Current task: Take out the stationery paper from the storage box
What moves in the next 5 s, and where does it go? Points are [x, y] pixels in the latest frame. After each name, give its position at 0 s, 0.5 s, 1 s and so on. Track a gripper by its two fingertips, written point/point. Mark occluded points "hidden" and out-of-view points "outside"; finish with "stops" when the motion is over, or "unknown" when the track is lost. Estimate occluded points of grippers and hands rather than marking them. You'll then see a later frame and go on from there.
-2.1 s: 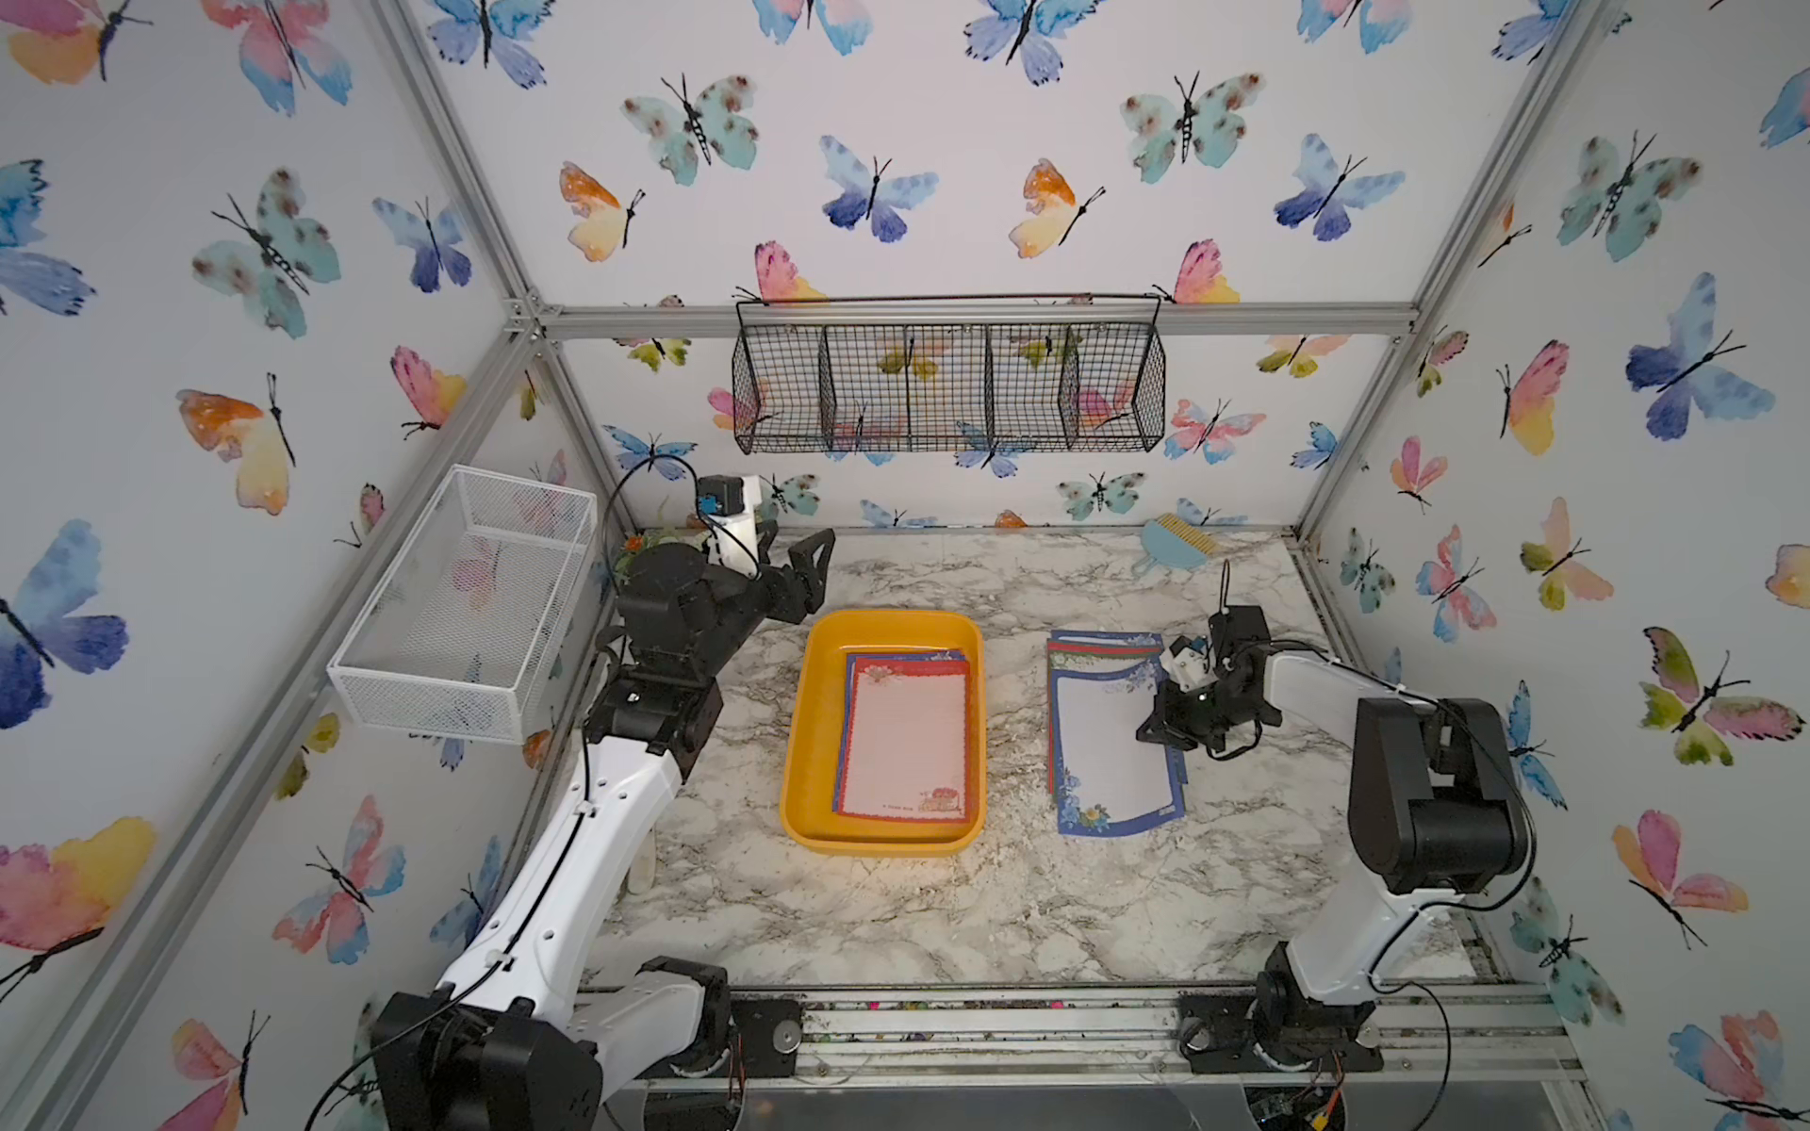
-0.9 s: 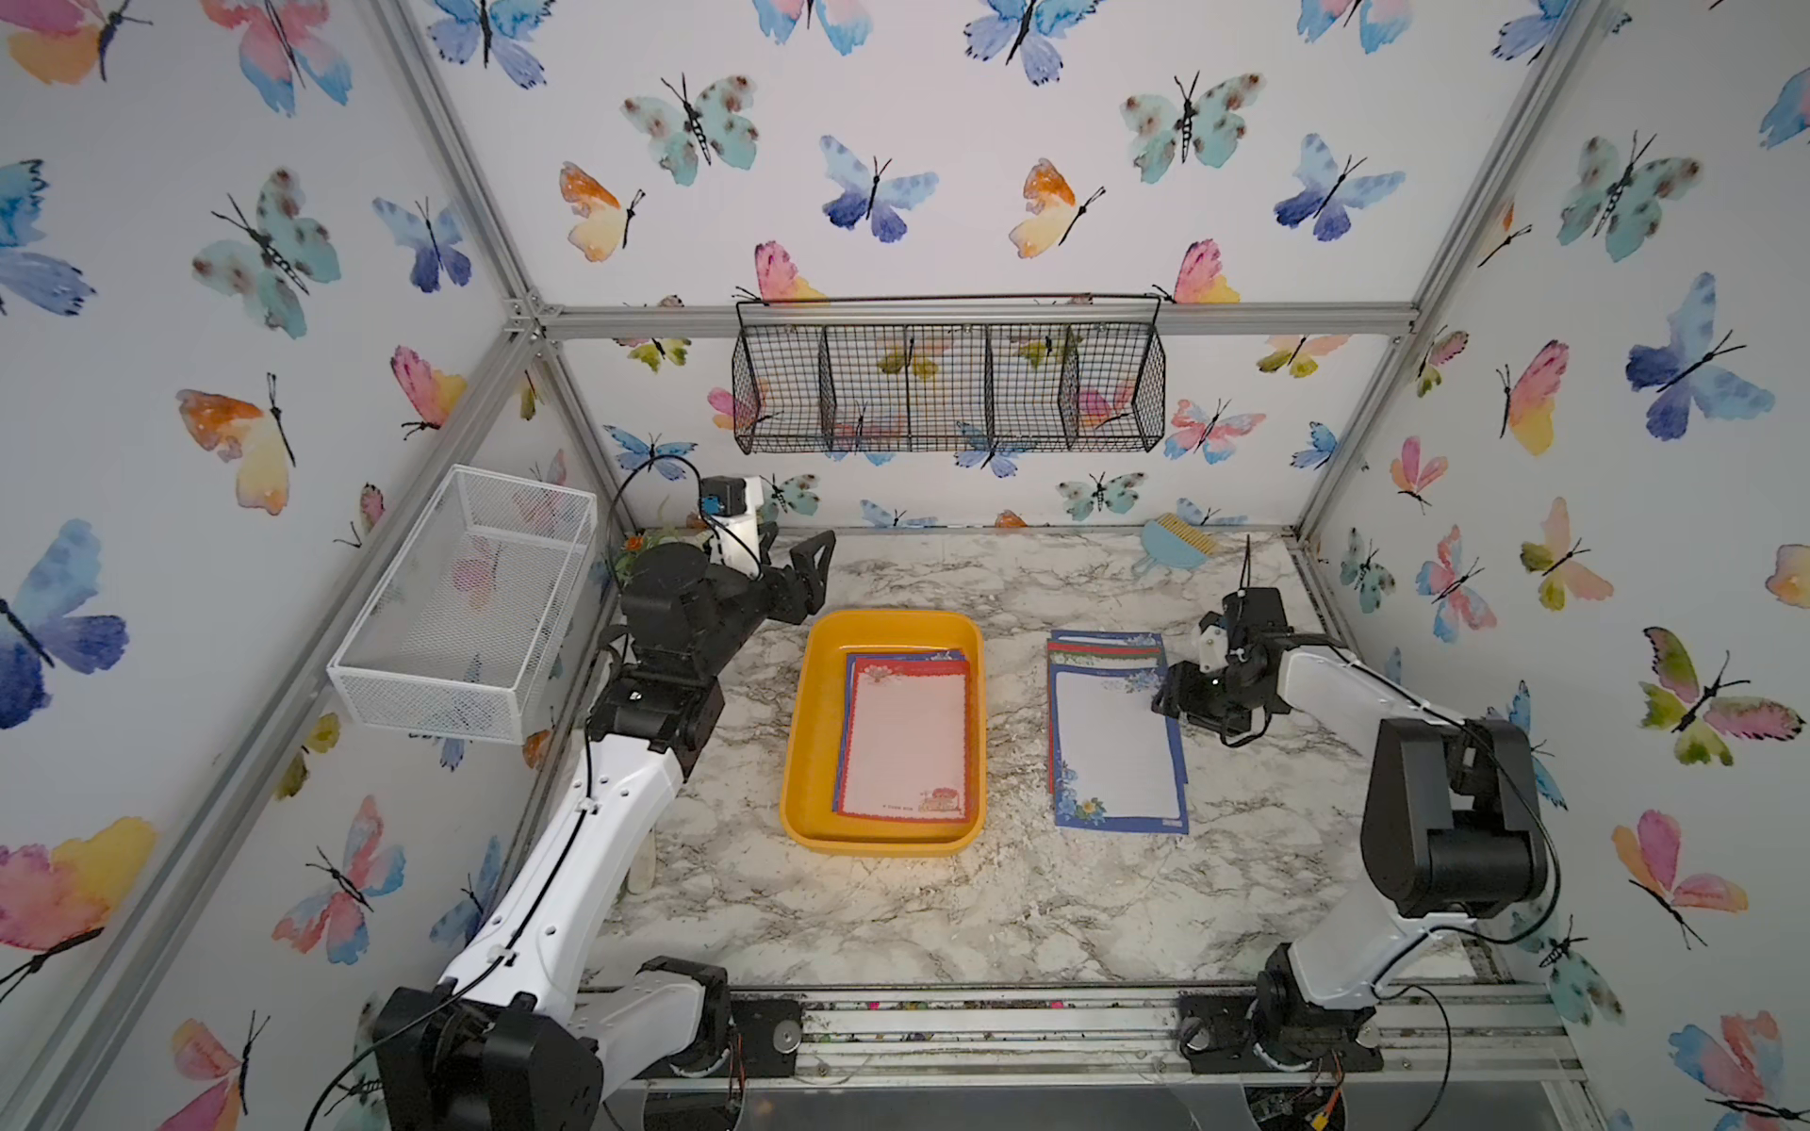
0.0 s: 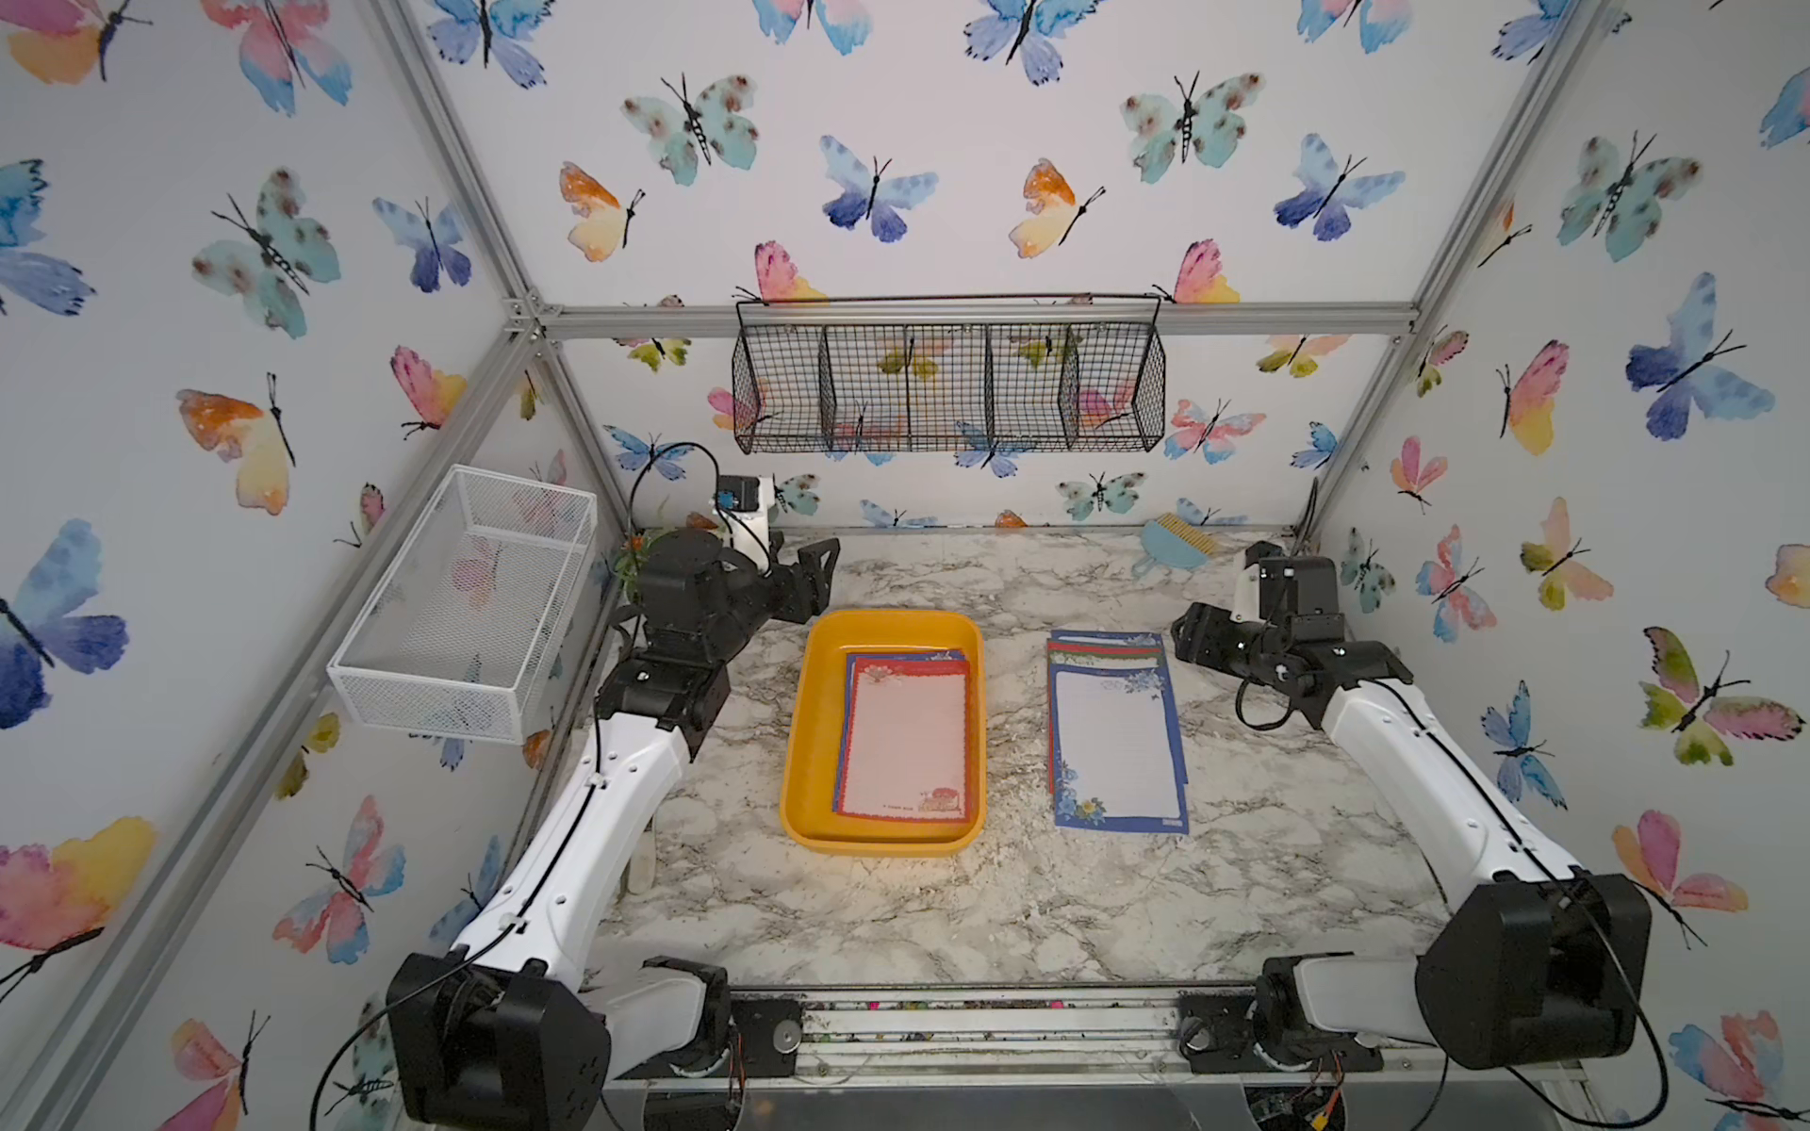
robot's left gripper: [786, 537]/[838, 545] [796, 589]/[841, 593] [834, 665]/[866, 663] [845, 691]/[874, 688] [847, 704]/[877, 700] [849, 708]/[879, 704] [856, 712]/[885, 708] [853, 717]/[884, 715] [844, 706]/[879, 706] [849, 710]/[881, 709] [857, 717]/[882, 716]
robot's right gripper: [1173, 629]/[1218, 642] [1079, 654]/[1119, 659] [1006, 697]/[1039, 699] [992, 696]/[1023, 699] [985, 704]/[1016, 707] [984, 705]/[1015, 707] [979, 711]/[1006, 713] [980, 711]/[1006, 713] [980, 711]/[1005, 713] [980, 711]/[1005, 713] [975, 721]/[994, 724]

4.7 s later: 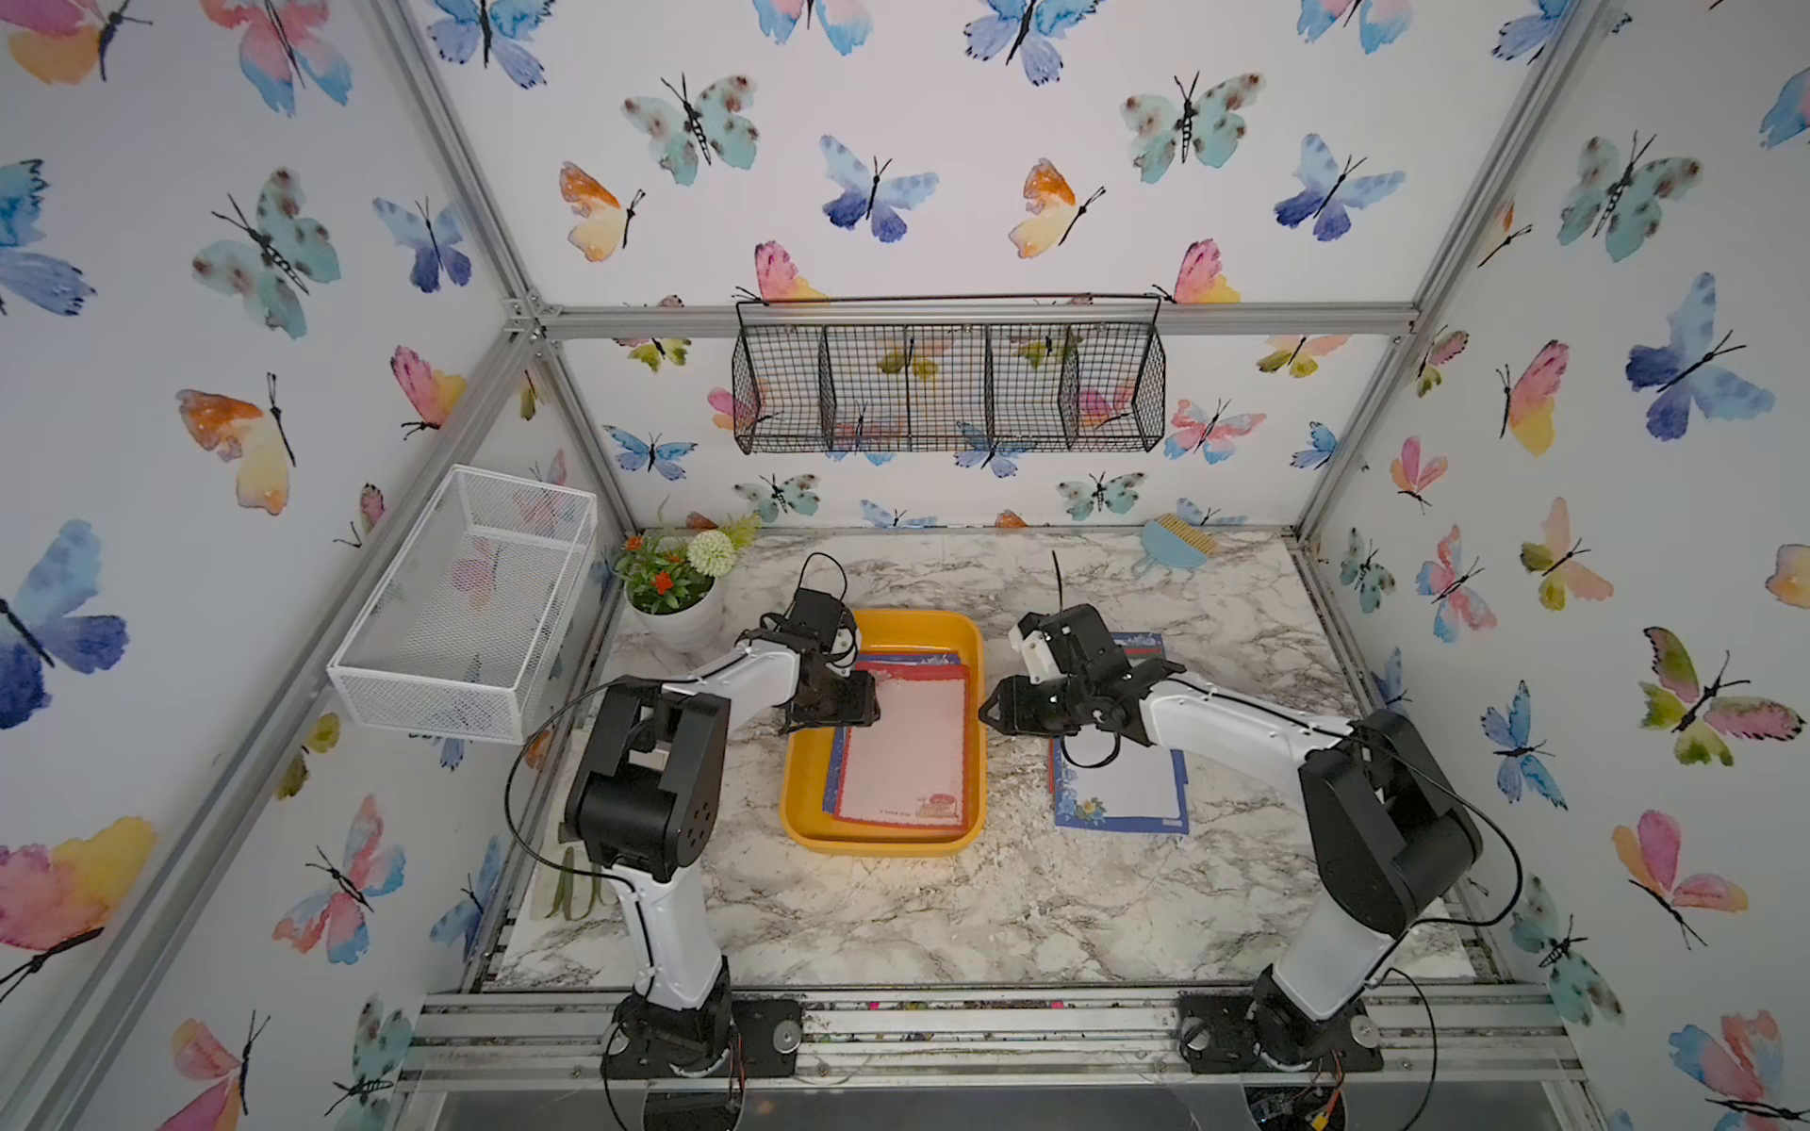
red-bordered stationery sheet: [905, 746] [914, 746] [922, 749] [923, 749] [925, 749] [925, 749] [920, 724] [902, 631] [925, 523] [973, 515] [978, 538]
robot's left gripper: [849, 716]/[881, 715] [867, 716]/[888, 715] [885, 713]/[904, 709] [885, 722]/[904, 717] [887, 724]/[913, 717] [890, 737]/[901, 734] [889, 718]/[891, 718] [874, 616]/[876, 616] [871, 516]/[873, 517] [889, 502]/[890, 504] [895, 533]/[896, 535]
robot's right gripper: [979, 716]/[1002, 718] [972, 724]/[986, 726] [971, 725]/[980, 727] [971, 726]/[980, 728] [971, 726]/[979, 728] [970, 727]/[978, 729] [968, 726]/[983, 729] [978, 677]/[1003, 677] [1010, 643]/[1045, 624] [1010, 612]/[1051, 566] [1015, 584]/[1051, 535]

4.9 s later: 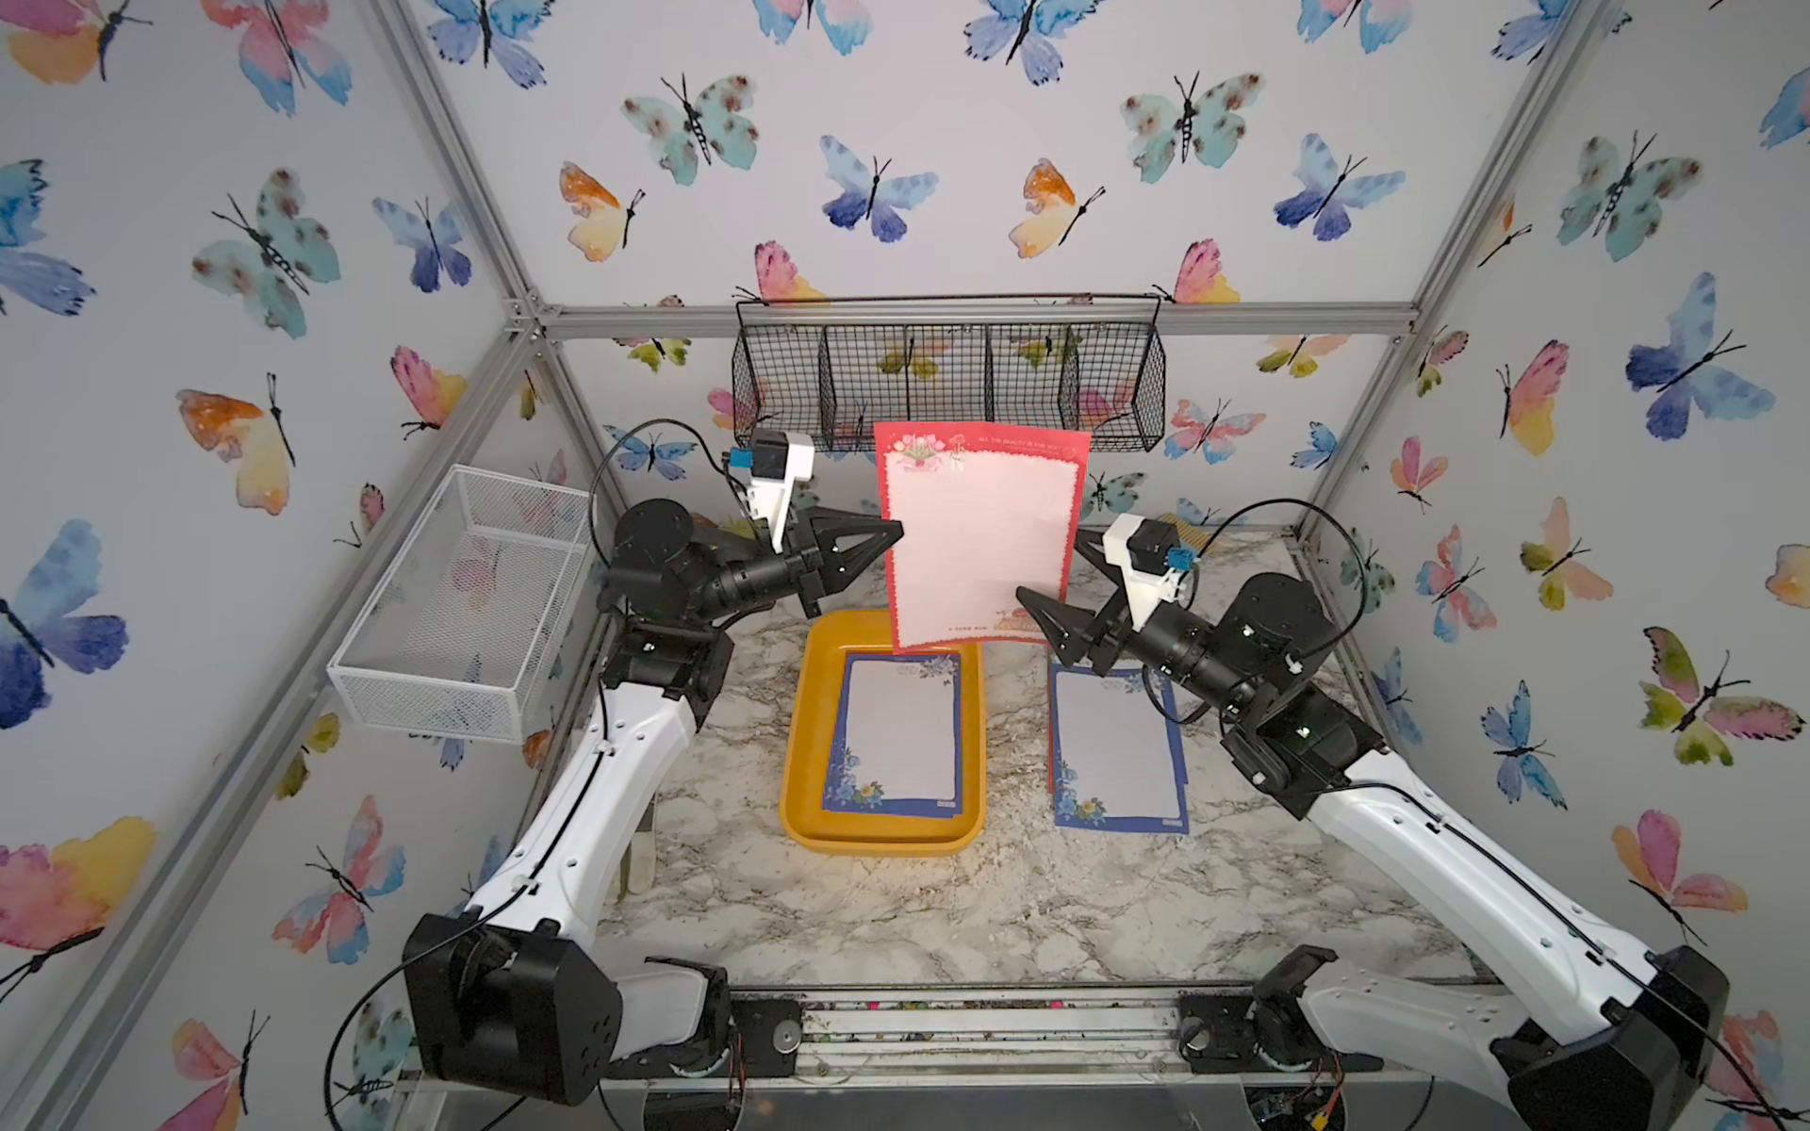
red-bordered stationery sheet: [978, 534] [977, 549] [973, 551] [981, 563] [1007, 631] [1055, 673] [1083, 710] [1101, 730] [1113, 745] [1120, 758] [1123, 763]
robot's left gripper: [895, 521]/[895, 523] [891, 538]/[892, 540] [891, 536]/[897, 548] [858, 516]/[887, 535] [827, 516]/[865, 527] [822, 519]/[862, 527] stops
robot's right gripper: [1018, 591]/[1062, 537] [1011, 576]/[1028, 546] [1009, 566]/[1010, 564] [1017, 580]/[1018, 578] [1035, 633]/[1036, 632] [1078, 669]/[1079, 669] [1104, 699]/[1105, 700] [1118, 719]/[1120, 720] [1129, 742]/[1131, 743] [1144, 751]/[1147, 752] [1144, 756]/[1147, 758]

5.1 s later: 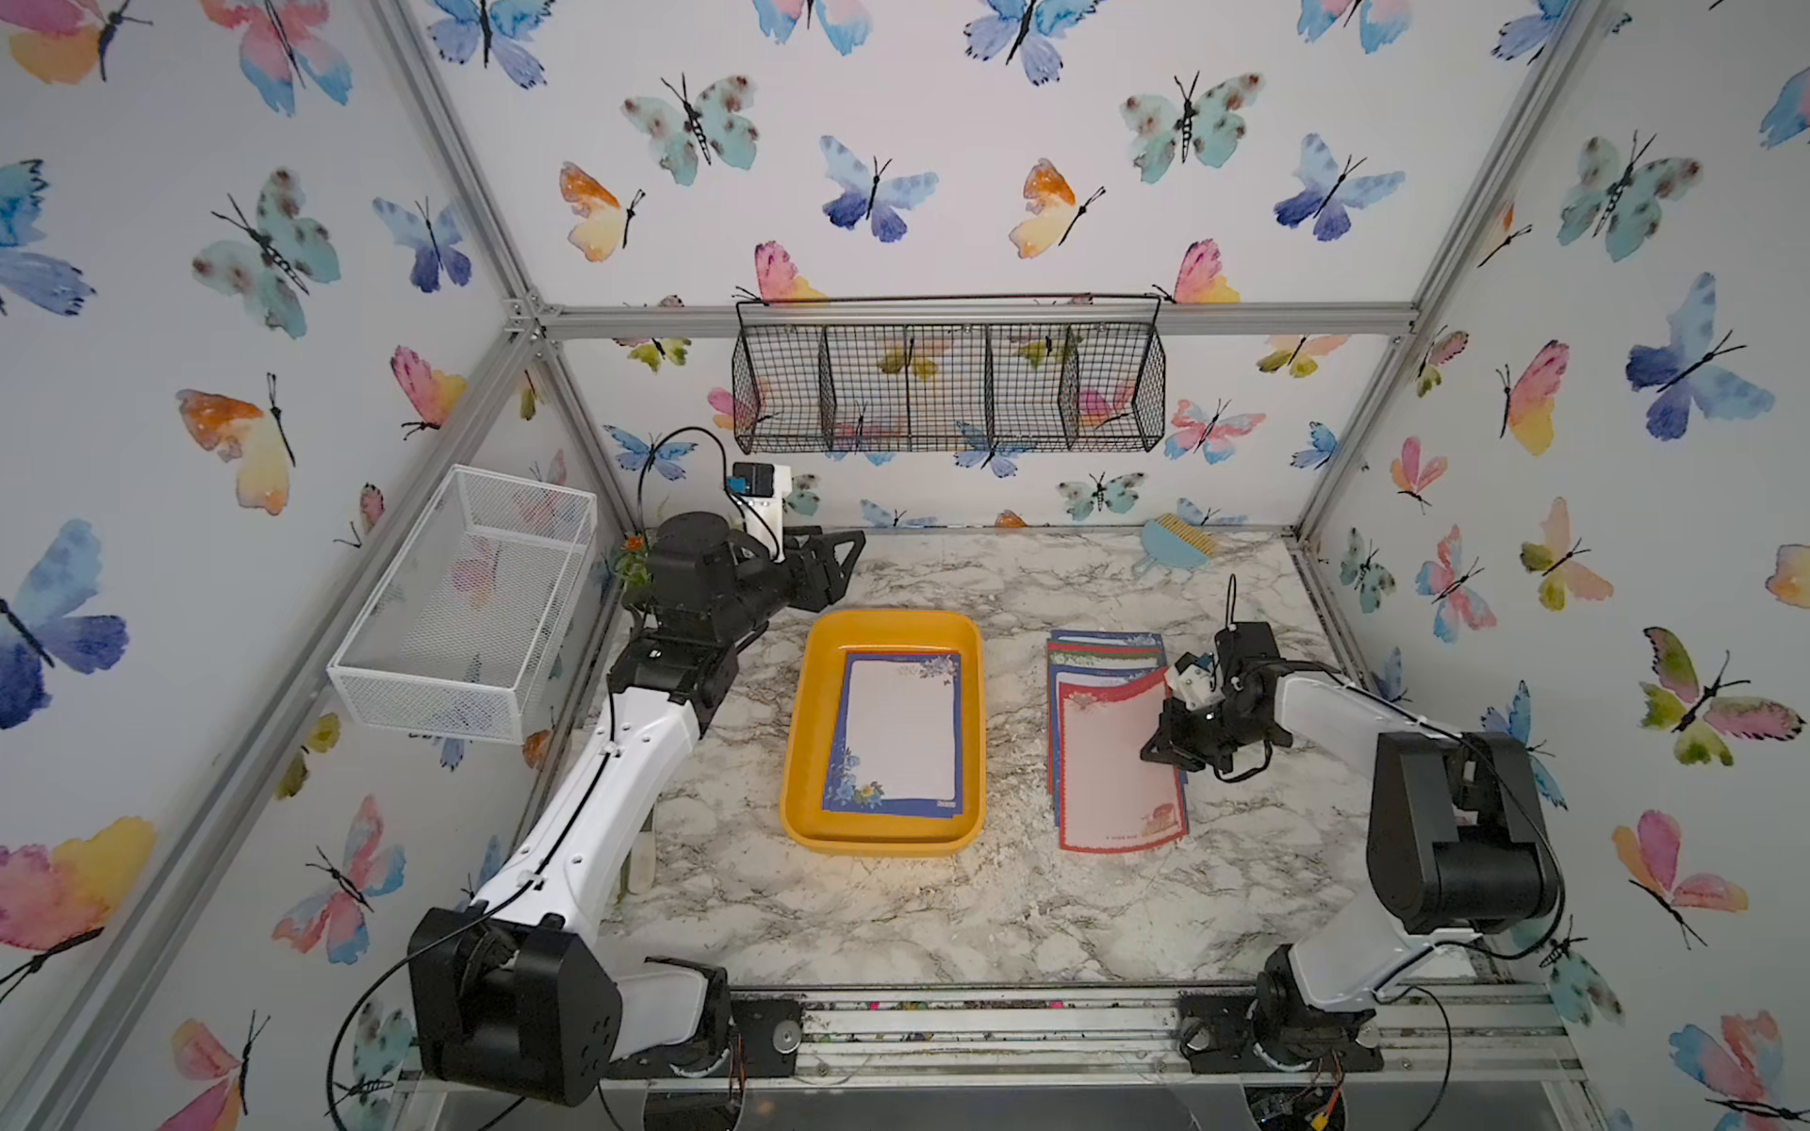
robot's left gripper: [822, 531]/[862, 536] [824, 533]/[864, 538] [824, 534]/[864, 539] [823, 536]/[863, 540] [828, 563]/[866, 565] [827, 640]/[865, 642] [837, 694]/[875, 699] [839, 717]/[877, 722] stops
robot's right gripper: [1143, 756]/[1146, 757] [1137, 749]/[1149, 754] [1157, 729]/[1196, 741] [1178, 694]/[1218, 705] [1151, 662]/[1181, 671] [1036, 686]/[1062, 688] [977, 717]/[1002, 718] [962, 726]/[987, 726] stops

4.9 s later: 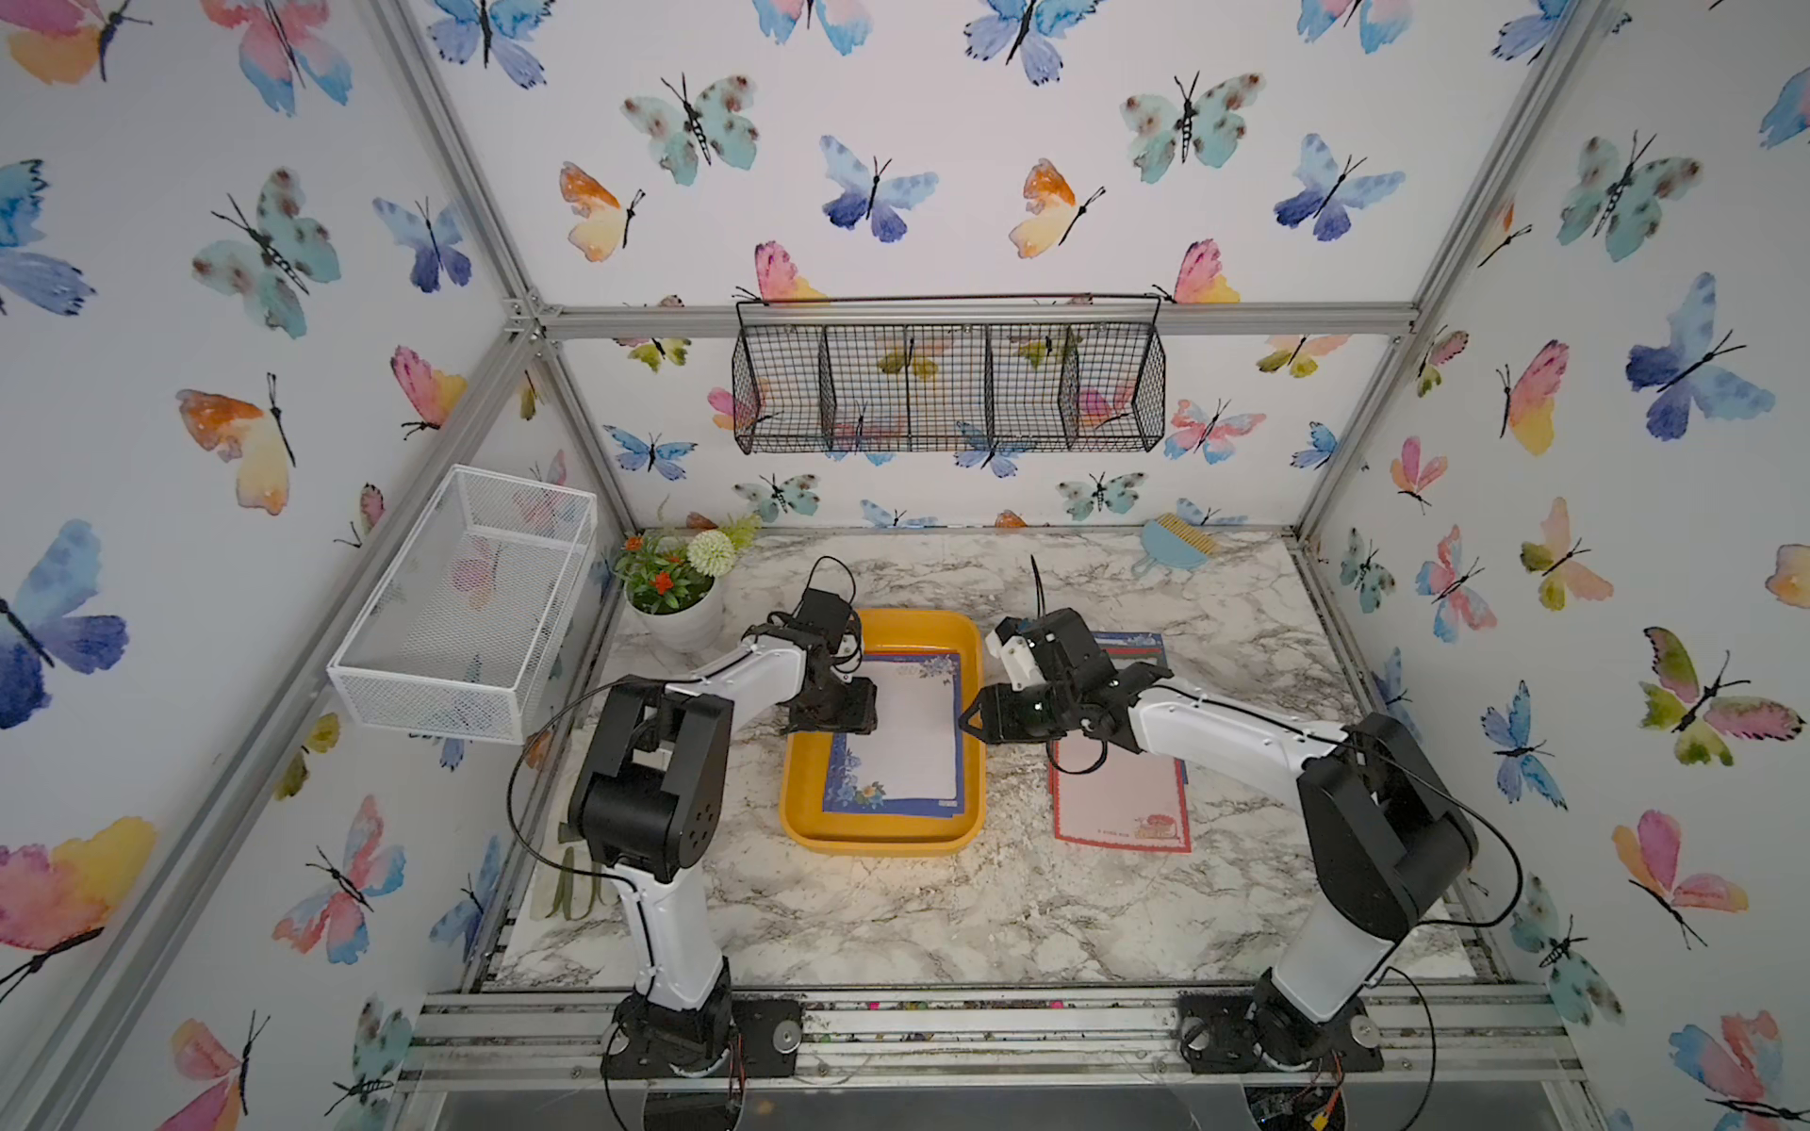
blue-bordered stationery sheet: [896, 732] [898, 732] [901, 732] [907, 734] [917, 734] [925, 729] [928, 732] [925, 735] [925, 735] [916, 722] [901, 619]
robot's left gripper: [840, 723]/[876, 725] [843, 724]/[873, 725] [843, 724]/[871, 724] [850, 724]/[874, 723] [872, 716]/[888, 714] [881, 708]/[896, 705] [883, 713]/[903, 707] [882, 725]/[902, 718] [883, 729]/[901, 723] [885, 719]/[887, 719] [869, 608]/[872, 608]
robot's right gripper: [960, 724]/[984, 724] [961, 721]/[980, 722] [968, 716]/[986, 717] [971, 727]/[987, 728] [968, 728]/[978, 729] [966, 729]/[971, 729] [964, 728]/[969, 729] [963, 728]/[969, 729] [963, 728]/[968, 729] [954, 713]/[979, 716] [976, 638]/[1009, 637]

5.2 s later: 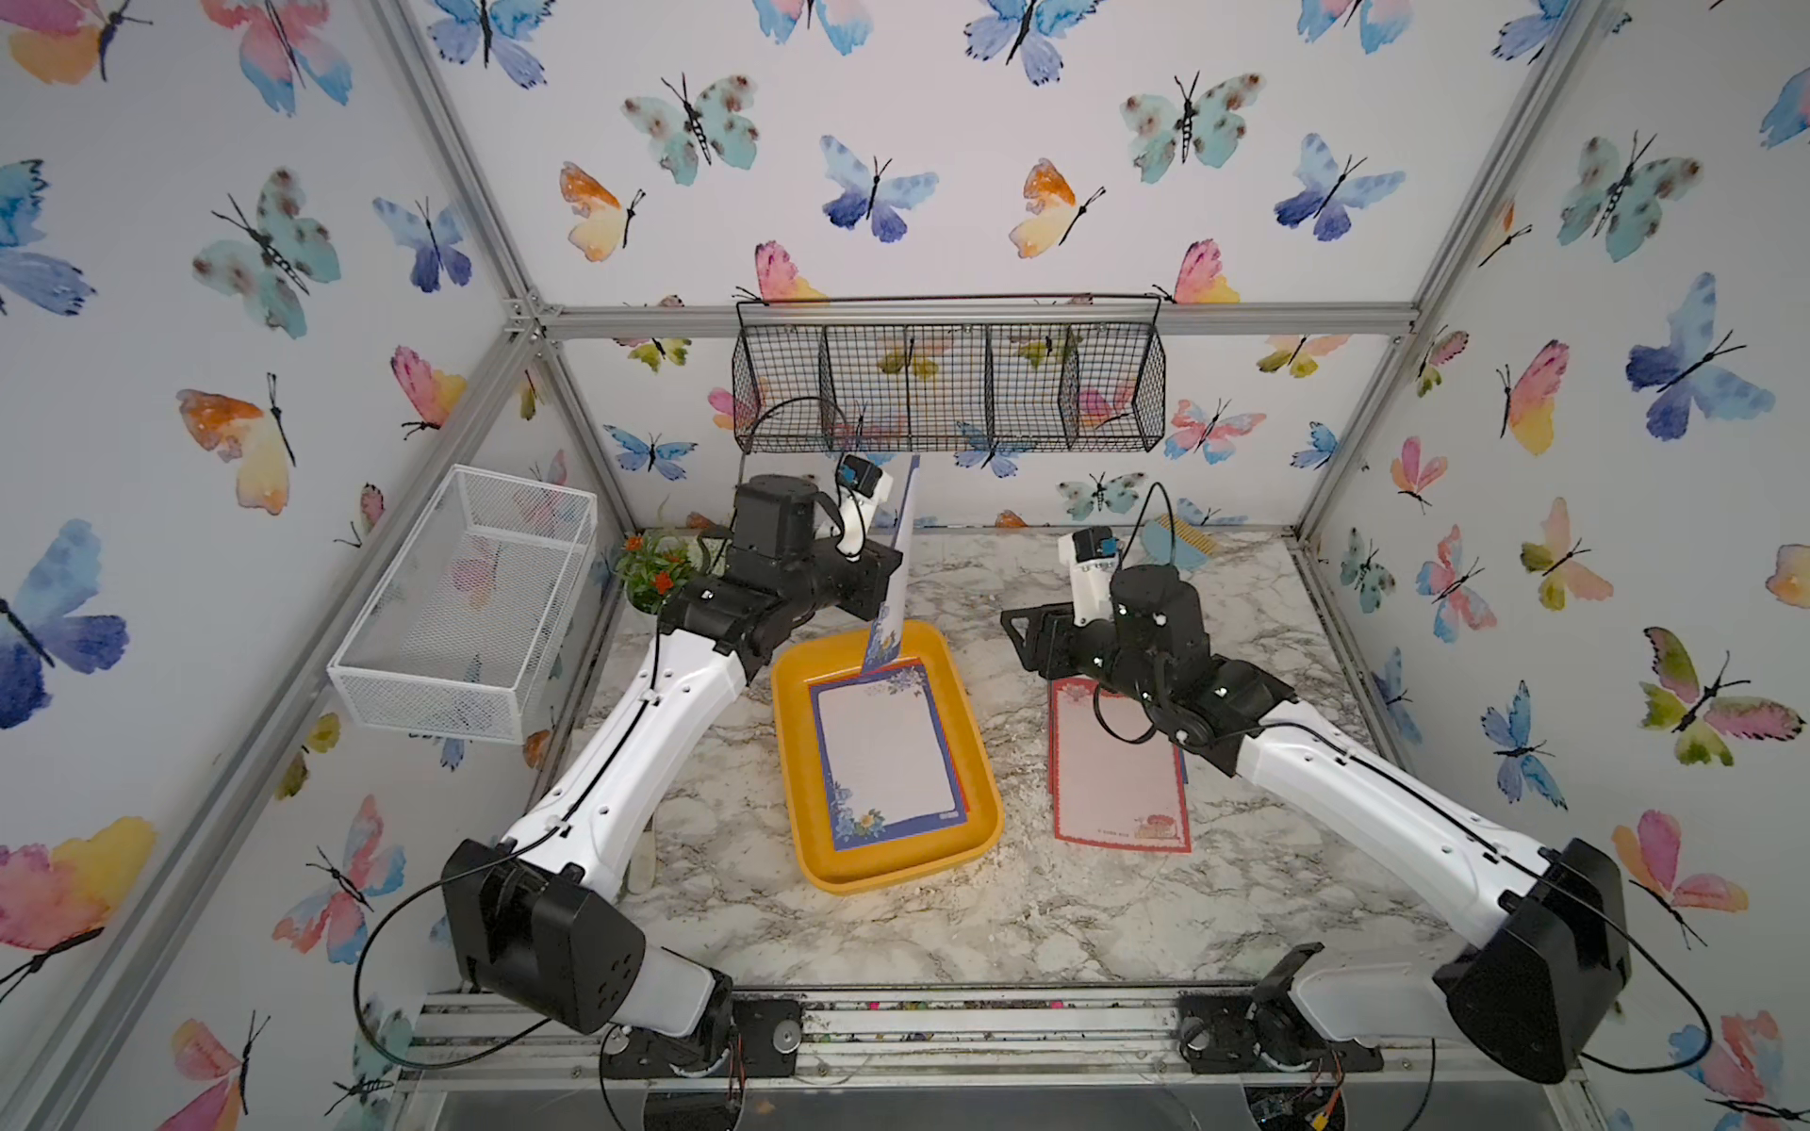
blue-bordered stationery sheet: [894, 565] [971, 523] [1006, 532] [993, 543] [995, 546] [1003, 554] [1007, 551] [1014, 554] [1042, 623] [1078, 699] [1092, 729]
robot's left gripper: [893, 557]/[896, 558] [929, 534]/[931, 535] [927, 537]/[927, 539] [920, 560]/[921, 562] [920, 560]/[921, 562] [922, 558]/[923, 560] [924, 558]/[925, 560] [906, 528]/[929, 565] [868, 510]/[907, 538] stops
robot's right gripper: [1003, 616]/[1040, 611] [1032, 604]/[1092, 573] [1030, 605]/[1087, 552] [1059, 560]/[1112, 500] [1036, 572]/[1051, 531] [1026, 583]/[1029, 556] [1034, 570]/[1034, 568] [1041, 572]/[1042, 570] [1063, 620]/[1064, 619] [1076, 702]/[1077, 702] [1113, 721]/[1114, 721]

